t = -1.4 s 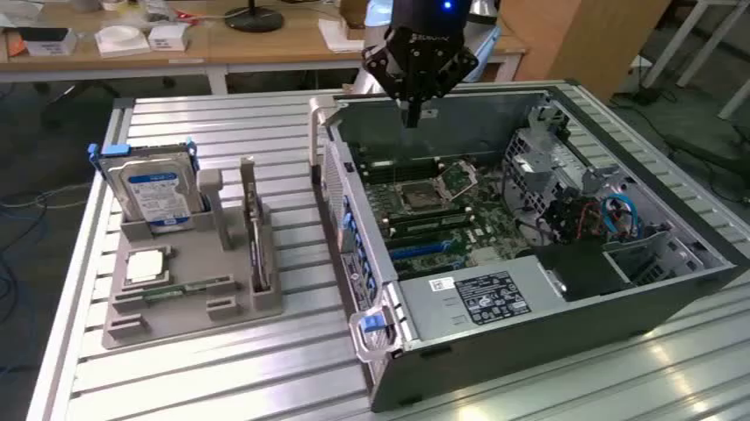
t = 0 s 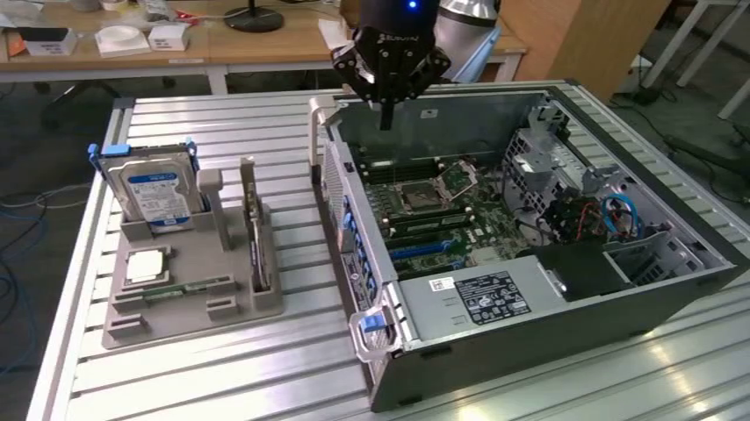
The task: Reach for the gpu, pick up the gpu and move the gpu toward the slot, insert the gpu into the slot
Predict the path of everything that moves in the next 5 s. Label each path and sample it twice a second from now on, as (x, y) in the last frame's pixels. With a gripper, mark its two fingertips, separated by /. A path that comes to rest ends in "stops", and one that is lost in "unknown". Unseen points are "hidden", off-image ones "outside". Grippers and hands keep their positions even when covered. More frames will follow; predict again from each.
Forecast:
gripper: (383, 128)/(383, 128) (372, 129)/(372, 129) (359, 130)/(358, 130) (343, 132)/(343, 132) (328, 133)/(327, 133) (311, 135)/(311, 135) (294, 137)/(294, 137) (277, 139)/(276, 139) (259, 141)/(259, 141) (241, 143)/(240, 143) (230, 144)/(230, 144)

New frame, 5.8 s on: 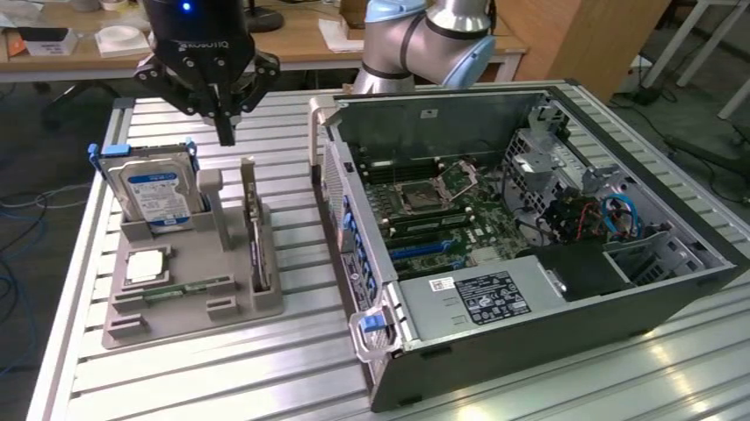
gripper: (229, 144)/(229, 144) (228, 144)/(228, 144) (231, 144)/(223, 145) (242, 144)/(211, 146) (244, 145)/(202, 148) (244, 150)/(202, 155) (244, 158)/(203, 164) (246, 163)/(206, 169) (248, 170)/(208, 176) (250, 177)/(210, 183) (253, 183)/(215, 189)

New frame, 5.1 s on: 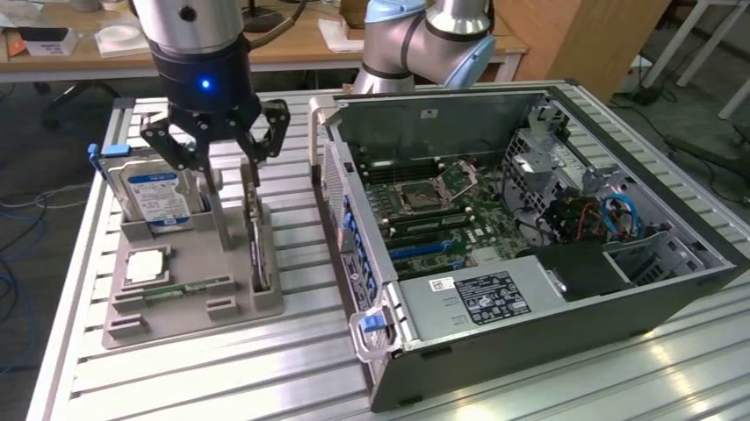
gripper: (254, 185)/(216, 191) (256, 193)/(218, 199) (258, 200)/(220, 206) (265, 204)/(228, 210) (267, 209)/(231, 215) (268, 214)/(232, 220) (269, 220)/(234, 226) (270, 225)/(235, 232) (270, 230)/(236, 237) (271, 235)/(237, 241) (271, 240)/(238, 247)

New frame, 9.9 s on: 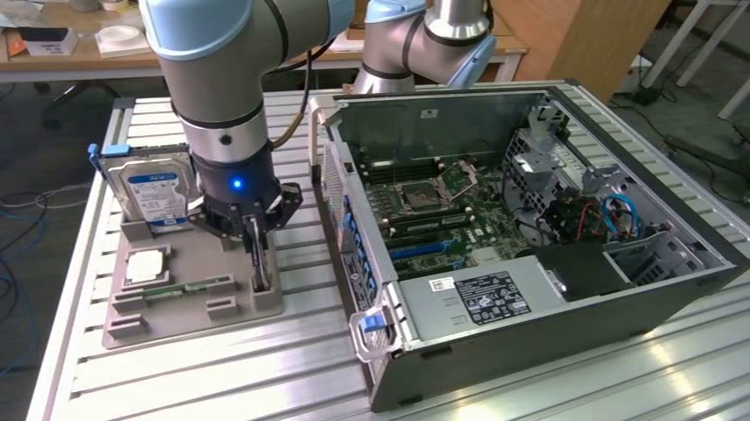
graphics card: (254, 233) (254, 233) (254, 233) (254, 233) (254, 232) (253, 228) (252, 222) (250, 214) (248, 202) (246, 190) (245, 179)
gripper: (262, 247)/(250, 250) (262, 247)/(250, 250) (262, 247)/(250, 250) (262, 247)/(250, 250) (262, 247)/(250, 250) (262, 243)/(250, 245) (260, 235)/(248, 237) (259, 227)/(246, 229) (257, 215)/(244, 217) (255, 202)/(242, 204) (253, 189)/(239, 191)

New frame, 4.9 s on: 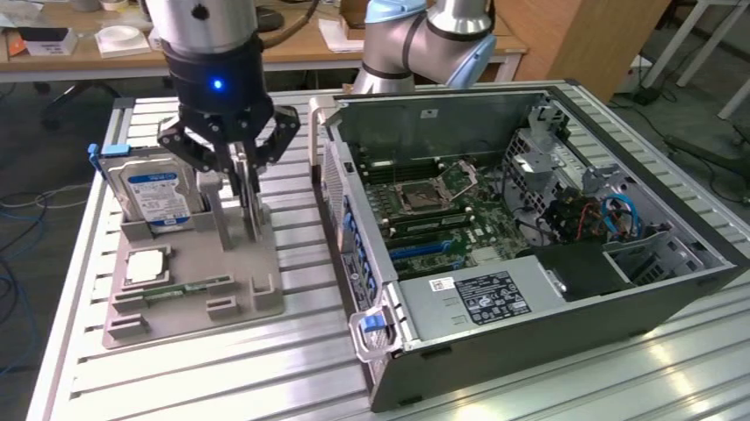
graphics card: (245, 180) (244, 176) (242, 168) (240, 158) (244, 142) (253, 126) (271, 114) (294, 110) (317, 108) (340, 108) (364, 108)
gripper: (254, 191)/(240, 194) (253, 186)/(238, 188) (252, 182)/(237, 184) (250, 167)/(234, 170) (250, 152)/(234, 154) (262, 138)/(245, 140) (279, 124)/(262, 126) (301, 120)/(284, 121) (322, 117)/(306, 119) (343, 116)/(328, 117) (365, 114)/(350, 116)

